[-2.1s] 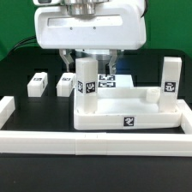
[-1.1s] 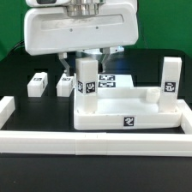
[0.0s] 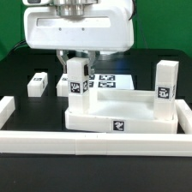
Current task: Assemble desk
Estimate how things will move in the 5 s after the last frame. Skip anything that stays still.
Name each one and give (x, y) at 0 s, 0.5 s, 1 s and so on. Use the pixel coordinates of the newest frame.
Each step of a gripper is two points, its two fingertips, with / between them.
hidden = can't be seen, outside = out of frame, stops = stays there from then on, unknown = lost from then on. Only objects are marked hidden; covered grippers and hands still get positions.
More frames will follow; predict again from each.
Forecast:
white desk leg: (78, 85) (76, 85) (76, 85) (76, 85) (76, 85) (76, 85) (76, 85) (76, 85) (75, 85) stops
white desk leg: (166, 90) (162, 95) (162, 95) (162, 95) (162, 95) (162, 95) (162, 95) (162, 95) (161, 95) (159, 95) (159, 95)
gripper: (72, 73)/(86, 74) (65, 73)/(91, 75) (84, 52)/(109, 54) (95, 60)/(119, 63) (95, 61)/(119, 64) (96, 61)/(120, 64) (107, 67)/(115, 72) (114, 68)/(113, 74) (114, 78)/(107, 86) (121, 88)/(116, 99) (122, 90)/(118, 101)

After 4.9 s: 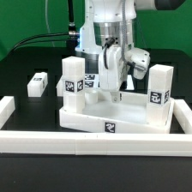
white desk top: (119, 111) (119, 111) (121, 112) (121, 111) (122, 110) (118, 109) (115, 107) (119, 105) (122, 104) (118, 102) (117, 100)
white desk leg: (74, 85) (74, 85) (76, 87) (77, 89) (83, 91) (99, 92) (120, 91) (146, 88) (157, 84) (158, 78) (151, 73)
white desk leg: (159, 95) (159, 95) (164, 95) (167, 93) (171, 90) (169, 83) (162, 75) (148, 66) (133, 63) (123, 61) hidden
gripper: (123, 89)/(118, 100) (119, 94)/(117, 100) (117, 96)/(117, 97) (116, 95)/(116, 97) (107, 94)/(108, 95) (92, 94)/(93, 95) (86, 94)/(88, 95) (88, 102)/(91, 102) (89, 105)/(91, 105) (94, 106)/(96, 106) (95, 106)/(97, 105)

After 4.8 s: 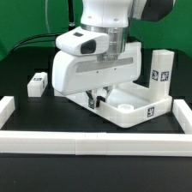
white desk top: (117, 100) (117, 100) (116, 100) (116, 101) (122, 108) (126, 112) (127, 114) stops
white desk leg: (161, 75) (135, 72) (109, 68) (84, 65) (85, 71) (87, 74) (88, 75) stops
white desk leg: hidden hidden hidden (152, 68) hidden hidden (165, 77) stops
gripper: (97, 106)/(99, 105) (100, 107)/(101, 107) (118, 110)/(118, 109) (126, 112)/(126, 111) (135, 126)/(135, 124) (141, 124)/(140, 122) (144, 108)/(141, 96) (104, 91)/(107, 81) (98, 91)/(107, 82) (81, 87)/(108, 84) (50, 79)/(87, 76)

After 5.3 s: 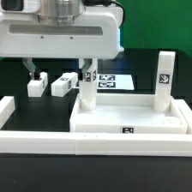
gripper: (41, 79)/(78, 79) (31, 78)/(64, 81) (30, 79)/(59, 82) (23, 76)/(47, 80) (18, 75)/(42, 79) (30, 74)/(52, 78) (32, 76)/(55, 77) (34, 75)/(57, 74) (39, 75)/(61, 75) (39, 77)/(62, 79) (43, 78)/(65, 83)

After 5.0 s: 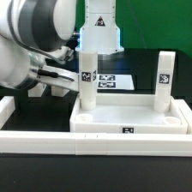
gripper: (43, 78)/(65, 83) (46, 78)/(68, 83) (42, 73)/(65, 75) (43, 70)/(66, 72) (48, 66)/(71, 66) (48, 67)/(71, 68) (50, 68)/(72, 72) (51, 71)/(72, 75) (50, 75)/(72, 79) (49, 75)/(72, 76) (46, 75)/(68, 76)

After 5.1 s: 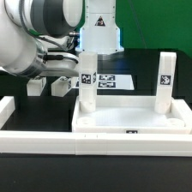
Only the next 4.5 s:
white desk leg: (37, 84) (32, 83) stops
gripper: (45, 75)/(67, 76) (43, 71)/(65, 72) (46, 67)/(68, 69) (46, 68)/(66, 70) (51, 69)/(70, 73) (53, 72)/(73, 76) (57, 76)/(77, 80) (57, 81)/(77, 85) (63, 82)/(71, 84) (60, 78)/(69, 79)

